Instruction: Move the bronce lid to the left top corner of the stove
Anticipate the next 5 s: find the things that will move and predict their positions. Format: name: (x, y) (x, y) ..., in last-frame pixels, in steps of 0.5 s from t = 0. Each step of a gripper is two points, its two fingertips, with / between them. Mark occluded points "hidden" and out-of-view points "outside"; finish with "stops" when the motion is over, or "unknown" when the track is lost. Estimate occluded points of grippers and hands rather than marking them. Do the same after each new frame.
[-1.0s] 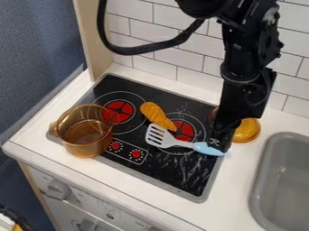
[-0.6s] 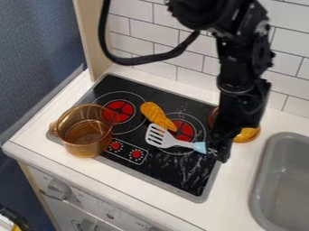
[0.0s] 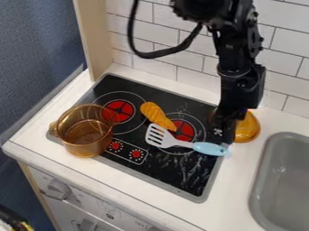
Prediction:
bronze transparent lid: (235, 123) (235, 123) (235, 123) (228, 113) (221, 103) (187, 85) (135, 79) (110, 84) (103, 91) stops
black robot gripper: (224, 144)/(229, 128) (231, 131)/(237, 116) (234, 127)/(239, 115) (228, 116)/(233, 106) (222, 104)/(227, 96) (189, 85)/(193, 77) (137, 77)/(141, 70) (113, 83)/(116, 76) (104, 92)/(108, 85) (106, 93)/(110, 85) (107, 97)/(111, 85)

